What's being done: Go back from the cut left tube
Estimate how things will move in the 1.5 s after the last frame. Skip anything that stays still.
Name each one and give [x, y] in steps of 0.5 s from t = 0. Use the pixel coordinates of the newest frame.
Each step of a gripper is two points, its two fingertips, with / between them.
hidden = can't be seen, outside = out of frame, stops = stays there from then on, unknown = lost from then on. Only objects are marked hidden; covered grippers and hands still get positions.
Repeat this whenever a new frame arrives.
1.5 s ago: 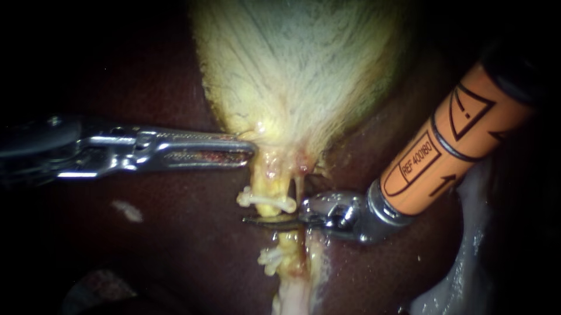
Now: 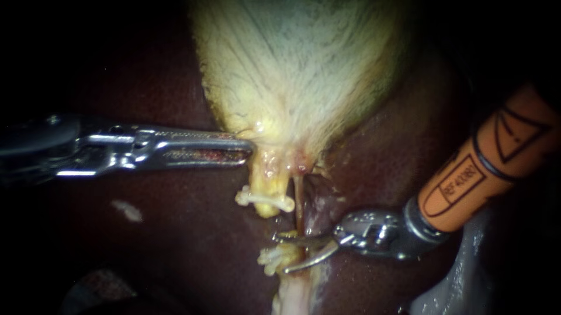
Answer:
left gripper: [253, 145]/[251, 158] [252, 144]/[250, 157] [256, 144]/[253, 157] [268, 145]/[265, 158]
right gripper: [273, 239]/[285, 270] [317, 207]/[327, 250] [342, 175]/[350, 223] [344, 176]/[352, 224]

